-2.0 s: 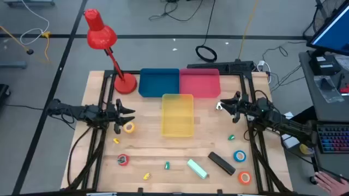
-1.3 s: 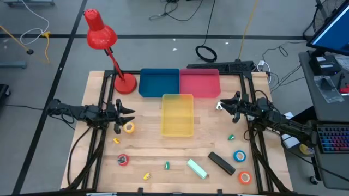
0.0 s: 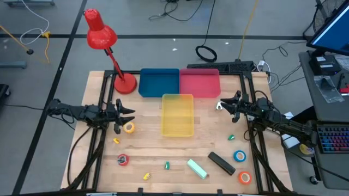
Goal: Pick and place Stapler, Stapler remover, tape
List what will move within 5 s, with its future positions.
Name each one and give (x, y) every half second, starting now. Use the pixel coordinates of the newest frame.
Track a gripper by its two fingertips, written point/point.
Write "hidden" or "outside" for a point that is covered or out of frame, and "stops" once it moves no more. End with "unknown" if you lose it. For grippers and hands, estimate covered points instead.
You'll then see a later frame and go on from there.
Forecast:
robot's right gripper: (218, 105)/(219, 102) (219, 104)/(219, 101) (219, 103)/(219, 102) (231, 98)/(229, 96) (214, 107)/(213, 104) (208, 118)/(208, 116) (215, 134)/(215, 134) (220, 136)/(220, 136) (221, 140)/(223, 135) (213, 141)/(216, 135) (215, 149)/(218, 143)

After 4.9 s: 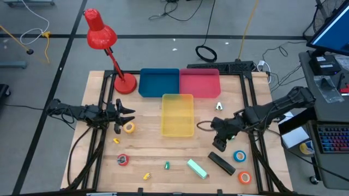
robot's right gripper: (213, 145)/(216, 139) (221, 162)/(225, 156) (223, 163)/(228, 158) (224, 169)/(229, 163) (223, 171)/(227, 164) (226, 174)/(229, 167) (226, 173)/(229, 167) (228, 174)/(231, 167) (228, 174)/(231, 167) (228, 174)/(231, 168) (227, 176)/(229, 169)

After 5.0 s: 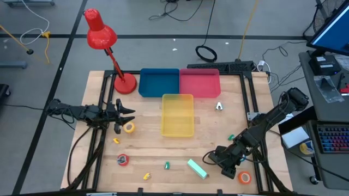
black stapler: (221, 163) (221, 163) (221, 163) (221, 163) (221, 163) (221, 163) (221, 163) (221, 163) (221, 162) (218, 158) (212, 147)
robot's left gripper: (135, 112)/(135, 117) (135, 112)/(135, 117) (136, 112)/(135, 117) (136, 112)/(135, 117) (135, 112)/(135, 117) (135, 112)/(135, 117) (135, 112)/(135, 117) (135, 112)/(135, 117) (136, 112)/(135, 117) (136, 112)/(135, 117) (132, 108)/(131, 111)
robot's right gripper: (227, 176)/(229, 169) (225, 174)/(228, 168) (224, 176)/(228, 166) (227, 172)/(233, 162) (225, 168)/(231, 159) (225, 170)/(231, 160) (226, 171)/(231, 161) (228, 169)/(234, 160) (227, 169)/(233, 160) (227, 166)/(230, 162) (217, 155)/(219, 152)

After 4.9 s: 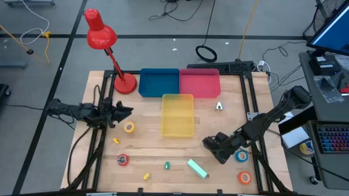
black stapler: (214, 150) (203, 136) (192, 113) (190, 112) (188, 111) (185, 111) (184, 112) (183, 115) (182, 115) stops
robot's left gripper: (134, 109)/(132, 112) (131, 106)/(129, 109) (136, 106)/(134, 110) (151, 103)/(151, 108) (167, 103)/(169, 110) (178, 106)/(179, 113) (182, 108)/(183, 115) (184, 111)/(185, 118) (185, 110)/(185, 117) (184, 106)/(186, 115) (185, 109)/(186, 122)
robot's right gripper: (219, 157)/(221, 155) (206, 144)/(208, 141) (195, 121)/(196, 117) (184, 110)/(186, 106) (189, 111)/(190, 107) (194, 115)/(195, 111) (194, 118)/(195, 113) (195, 120)/(195, 116) (195, 122)/(196, 118) stops

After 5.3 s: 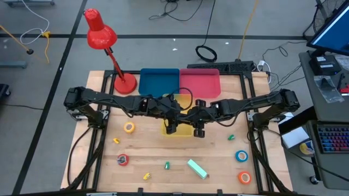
black stapler: (179, 117) (177, 116) (174, 111) (171, 102) (168, 93) (166, 86) (163, 79) (161, 77) (159, 78) (157, 79) (156, 80)
robot's left gripper: (184, 109)/(186, 121) (183, 112)/(184, 119) (183, 113)/(184, 118) (174, 112)/(176, 117) (164, 88)/(167, 92) (162, 80)/(166, 84) (161, 76)/(163, 79) (158, 75)/(160, 79) (156, 75)/(157, 79) stops
robot's right gripper: (190, 123)/(190, 119) (188, 124)/(188, 119) (189, 124)/(189, 118) (194, 126)/(195, 118) (197, 126)/(197, 118) (202, 126)/(202, 118) (201, 124)/(201, 116) (200, 120)/(202, 113) (198, 120)/(201, 113) stops

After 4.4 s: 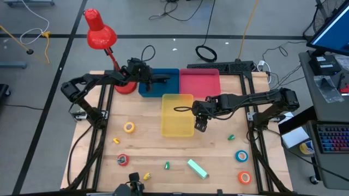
robot's left gripper: (157, 76)/(159, 80) (157, 76)/(158, 80) (155, 74)/(157, 79) (156, 69)/(159, 75) (165, 91)/(166, 98) (163, 108)/(165, 115) (163, 122)/(164, 129) (171, 137)/(172, 144) (170, 142)/(171, 149) (164, 145)/(166, 151) (163, 146)/(165, 153)
robot's right gripper: (197, 120)/(200, 113) (196, 120)/(199, 113) (196, 120)/(199, 113) (198, 120)/(201, 113) (207, 124)/(209, 116) (215, 131)/(215, 123) (219, 139)/(218, 130) (220, 143)/(220, 134) (217, 148)/(216, 138) (213, 163)/(212, 155) (212, 170)/(210, 165)

